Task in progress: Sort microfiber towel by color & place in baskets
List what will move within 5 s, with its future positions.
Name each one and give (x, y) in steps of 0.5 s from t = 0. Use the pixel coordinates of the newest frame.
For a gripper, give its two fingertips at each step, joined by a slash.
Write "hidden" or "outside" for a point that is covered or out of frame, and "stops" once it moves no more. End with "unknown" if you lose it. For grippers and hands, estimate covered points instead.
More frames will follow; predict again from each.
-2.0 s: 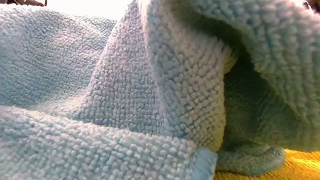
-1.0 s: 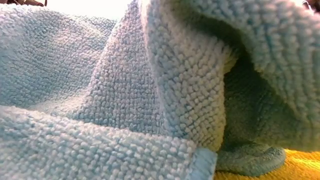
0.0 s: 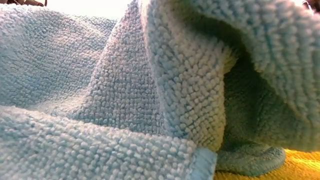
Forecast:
robot's right gripper: (262, 50)/(262, 50) (262, 50)/(262, 50) (262, 50)/(262, 50) (262, 50)/(262, 50) (261, 49)/(261, 49) (251, 26)/(251, 26) (259, 39)/(259, 39) (293, 58)/(295, 58) (297, 87)/(316, 86) (300, 106)/(317, 106) (298, 75)/(299, 75)

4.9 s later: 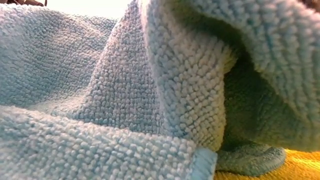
robot's left gripper: (75, 37)/(75, 37) (75, 37)/(75, 37) (75, 37)/(75, 37) (75, 37)/(75, 37) (75, 37)/(75, 37) (75, 37)/(75, 37) (75, 37)/(75, 37) (75, 37)/(75, 37) (76, 38)/(76, 38) (77, 40)/(77, 40) (81, 32)/(81, 32)
robot's right gripper: (305, 90)/(307, 90) (244, 23)/(244, 23) (194, 21)/(194, 22) (171, 72)/(171, 72) (168, 100)/(169, 100) (170, 91)/(177, 94) (155, 77)/(161, 80) (161, 103)/(164, 104) (168, 74)/(171, 75) (188, 52)/(188, 52) (230, 25)/(230, 25)

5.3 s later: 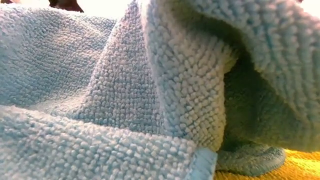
robot's left gripper: (97, 25)/(97, 25) (109, 32)/(109, 32) (107, 53)/(108, 53) (92, 69)/(97, 70) (84, 88)/(85, 89) (94, 53)/(94, 53) outside outside (160, 12)/(160, 12) (162, 65)/(162, 65) (164, 103)/(165, 104)
robot's right gripper: (243, 37)/(243, 37) (273, 34)/(273, 34) (273, 32)/(273, 32) (266, 35)/(266, 35) (259, 35)/(259, 35) (259, 35)/(259, 35) (263, 40)/(263, 40) (266, 43)/(266, 43) (269, 43)/(269, 43) stops

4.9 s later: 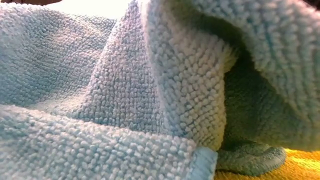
robot's left gripper: (163, 99)/(163, 99) (167, 102)/(170, 104) (166, 51)/(171, 47) (165, 36)/(171, 30) (153, 39)/(155, 35) (109, 39)/(107, 34) (94, 44)/(91, 37) (100, 39)/(99, 32) (104, 38)/(103, 31) stops
robot's right gripper: (269, 43)/(269, 43) (269, 43)/(269, 43) (270, 44)/(270, 44) (270, 44)/(270, 44) (258, 42)/(258, 42) (253, 39)/(253, 39) (317, 81)/(319, 81) (315, 127)/outside (319, 104)/outside (270, 17)/(270, 17) outside

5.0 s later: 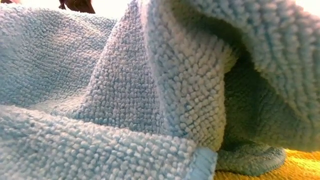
robot's left gripper: (105, 39)/(104, 32) (105, 39)/(104, 33) (102, 37)/(100, 31) (97, 25)/(94, 18) stops
robot's right gripper: outside (177, 51)/(177, 51) (155, 99)/(155, 99) (155, 118)/(157, 118) (151, 78)/(158, 81) (158, 103)/(162, 105) (157, 62)/(161, 66) (175, 122)/(176, 122) (163, 72)/(163, 72) (155, 90)/(155, 90) (166, 122)/(172, 124)

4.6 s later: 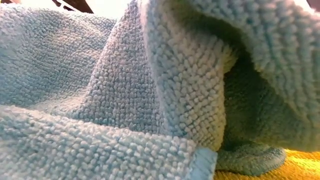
robot's left gripper: (98, 25)/(95, 17) (98, 25)/(95, 17) (98, 25)/(95, 17) (98, 25)/(96, 17) (81, 39)/(86, 34) (41, 56)/(51, 56) (26, 90)/(34, 91) (51, 58)/(51, 58) (109, 5)/(109, 5) (156, 4)/(156, 4) (172, 43)/(172, 43)
robot's right gripper: (156, 103)/(156, 103) (164, 115)/(172, 118) (176, 70)/(181, 73) (231, 62)/(233, 67) (273, 72)/(273, 80) (273, 73)/(270, 79) (274, 73)/(271, 79) (275, 72)/(270, 79) (266, 70)/(263, 75) (259, 66)/(259, 73) (251, 63)/(256, 71)

